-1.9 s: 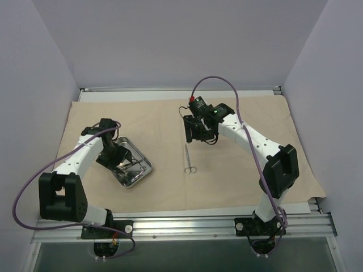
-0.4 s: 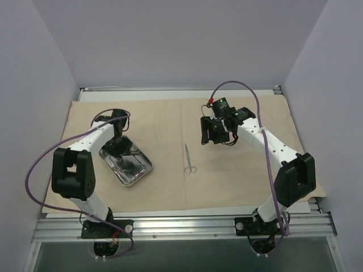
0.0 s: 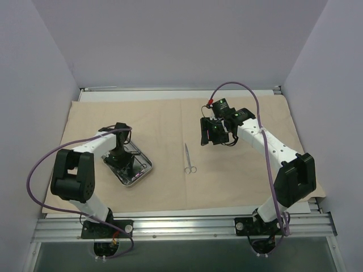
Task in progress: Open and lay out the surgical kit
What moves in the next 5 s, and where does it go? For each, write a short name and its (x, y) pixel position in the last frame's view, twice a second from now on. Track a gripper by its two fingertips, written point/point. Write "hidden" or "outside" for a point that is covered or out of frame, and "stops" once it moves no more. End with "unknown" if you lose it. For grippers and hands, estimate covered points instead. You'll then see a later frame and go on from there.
ring-handled hemostat clamp: (136, 165) (136, 164) (136, 164) (136, 163) (139, 162) (143, 161) (147, 160) (151, 159) (156, 158) (160, 157) (164, 156)
robot's left gripper: (126, 175)/(131, 169) (128, 169)/(132, 164) (128, 167)/(132, 163) (129, 164)/(130, 162) (127, 163)/(127, 163) (124, 149)/(124, 149) (149, 149)/(149, 149) (152, 147)/(152, 147) (118, 146)/(126, 141) (108, 155)/(117, 150) (109, 156)/(118, 152)
robot's right gripper: (203, 144)/(212, 143) (203, 144)/(213, 143) (203, 144)/(213, 143) (204, 144)/(213, 143) (202, 140)/(211, 139) (175, 136)/(184, 136) (155, 148)/(160, 148) (158, 154)/(162, 154) (161, 148)/(166, 145) (158, 152)/(161, 150) (157, 152)/(159, 150)

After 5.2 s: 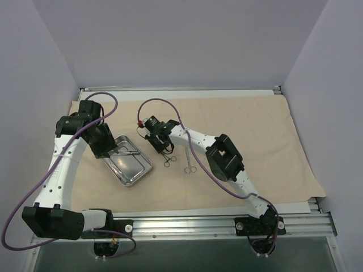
ring-handled hemostat clamp: (166, 156) (170, 149) (180, 149) (180, 149) (180, 149) (180, 149) (180, 149) (181, 149) (188, 149) (199, 155) (204, 161)
robot's left gripper: (109, 157)/(118, 152) (109, 156)/(118, 152) (115, 156)/(124, 152) (117, 157)/(125, 152) (117, 158)/(125, 153) (117, 157)/(125, 153) (117, 157)/(125, 153) (116, 157)/(125, 153) (116, 158)/(125, 153) (118, 157)/(126, 153) (120, 159)/(128, 154)
robot's right gripper: (158, 151)/(159, 151) (164, 140)/(164, 140) (195, 147)/(195, 147) (175, 138)/(182, 136) (174, 143)/(179, 142) (175, 143)/(179, 142) (177, 141)/(181, 140) (178, 144)/(179, 144) (176, 140)/(176, 140) (202, 152)/(203, 152) (201, 155)/(202, 155)

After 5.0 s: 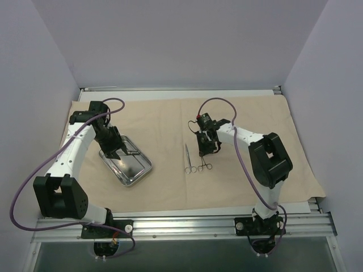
short surgical scissors: (119, 172) (119, 172) (119, 172) (120, 171) (122, 170) (123, 169) (125, 168) (127, 167) (128, 166) stops
robot's left gripper: (120, 159)/(128, 154) (119, 161)/(130, 153) (122, 174)/(130, 168) (123, 183)/(132, 177) (127, 181)/(133, 177) (126, 167)/(131, 165) (124, 176)/(135, 170) (131, 180)/(141, 173) (138, 176)/(142, 173) (126, 164)/(135, 159) (121, 164)/(130, 158)
robot's right gripper: (201, 155)/(202, 155) (198, 156)/(204, 155) (196, 142)/(207, 141) (201, 149)/(211, 147) stops

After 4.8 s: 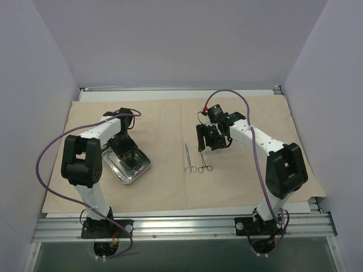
short surgical scissors: (129, 163) (127, 162) (127, 162) (128, 161) (135, 157) (139, 157) (143, 157) (147, 157) (151, 157) (155, 158) (156, 157)
robot's left gripper: (124, 163)/(133, 157) (123, 166)/(130, 160) (129, 162)/(129, 161) (126, 162)/(126, 162) (133, 151)/(134, 151) (146, 145)/(146, 145) (138, 146)/(143, 143) (122, 151)/(128, 147) (121, 154)/(127, 151) (120, 156)/(126, 152) (119, 158)/(125, 154)
robot's right gripper: (200, 150)/(211, 149) (200, 150)/(211, 149) (201, 150)/(211, 149) (197, 143)/(207, 142) (162, 142)/(171, 141) (151, 145)/(156, 145) (156, 147)/(163, 145) (153, 149)/(157, 148) (153, 151)/(158, 150) (152, 153)/(157, 151) (151, 155)/(154, 154)

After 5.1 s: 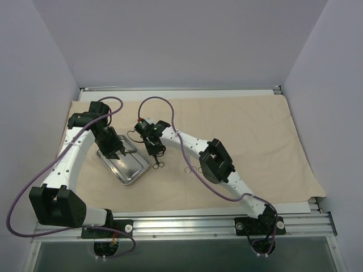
short surgical scissors: (157, 157) (161, 152) (197, 142) (214, 160) (214, 160) (214, 160) (214, 160) (213, 160) (216, 158) stops
robot's right gripper: (152, 155)/(154, 154) (158, 148)/(159, 148) (194, 134)/(195, 134) (212, 147)/(212, 147) (208, 147)/(212, 145) (204, 153)/(208, 152) (207, 152)/(208, 151) (210, 150)/(211, 150) (213, 149)/(214, 149) (204, 132)/(214, 132) (210, 136)/(220, 135)

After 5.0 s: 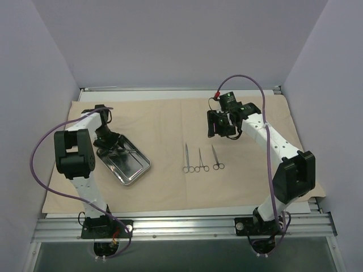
steel tweezers: (123, 152) (121, 150) (135, 145) (158, 137) (166, 137) (182, 141) (230, 151) (229, 152) stops
robot's left gripper: (118, 156)/(123, 148) (121, 152)/(121, 151) (120, 146)/(120, 146) (157, 132)/(158, 132) (165, 131)/(165, 131) (148, 127)/(159, 121) (126, 146)/(141, 141) (126, 152)/(141, 147) (124, 157)/(139, 152) (115, 169)/(132, 161) (112, 180)/(125, 175)
robot's right gripper: (210, 136)/(220, 135) (212, 136)/(222, 136) (195, 134)/(204, 133) (160, 137)/(166, 138) (162, 137)/(164, 138) (177, 137)/(177, 137) (229, 152)/(230, 152) (228, 154)/(228, 154) (224, 156)/(231, 155) (214, 145)/(228, 143) (212, 141)/(226, 140)

